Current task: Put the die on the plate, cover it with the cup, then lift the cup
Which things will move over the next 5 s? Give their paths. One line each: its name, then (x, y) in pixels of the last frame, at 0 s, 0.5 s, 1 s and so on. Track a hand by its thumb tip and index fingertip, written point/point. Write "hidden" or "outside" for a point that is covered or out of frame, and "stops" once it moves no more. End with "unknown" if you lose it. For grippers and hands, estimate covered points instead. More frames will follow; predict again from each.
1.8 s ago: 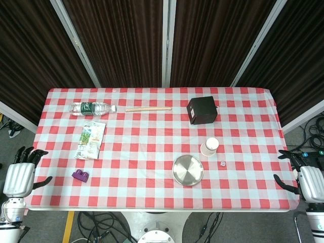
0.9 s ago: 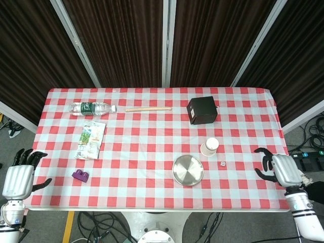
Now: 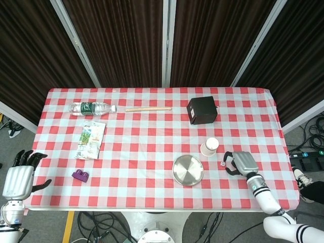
small white die: (223, 164) (223, 164) (210, 165) (198, 168) (193, 170) (193, 171) (193, 171) (193, 171) hidden hidden hidden
white paper cup: (210, 147) (210, 147) (210, 147) (210, 147) (210, 147) (210, 147) (210, 147) (206, 150) (196, 161) (189, 166) (188, 166)
right robot hand: (226, 168)/(224, 161) (224, 167)/(222, 160) (212, 167)/(210, 162) (200, 170)/(197, 165) (198, 166)/(193, 152) (212, 157)/(206, 136) (216, 153)/(210, 134) (211, 155)/(205, 139) (202, 165)/(194, 151) (195, 170)/(186, 157) (193, 170)/(184, 157)

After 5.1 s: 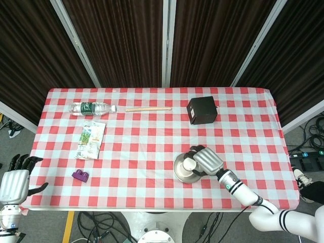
white paper cup: (188, 167) (188, 166) (189, 167) (188, 167) (188, 168) (187, 170) (188, 165) (189, 162) (188, 163) (190, 161) (211, 150)
right robot hand: (193, 171)/(184, 157) (194, 169)/(185, 156) (195, 170)/(186, 157) (194, 171)/(184, 157) (194, 171)/(184, 158) (192, 174)/(183, 161) (194, 169)/(185, 156) (195, 166)/(186, 153) (194, 166)/(185, 154) (197, 166)/(188, 152) (216, 154)/(210, 140)

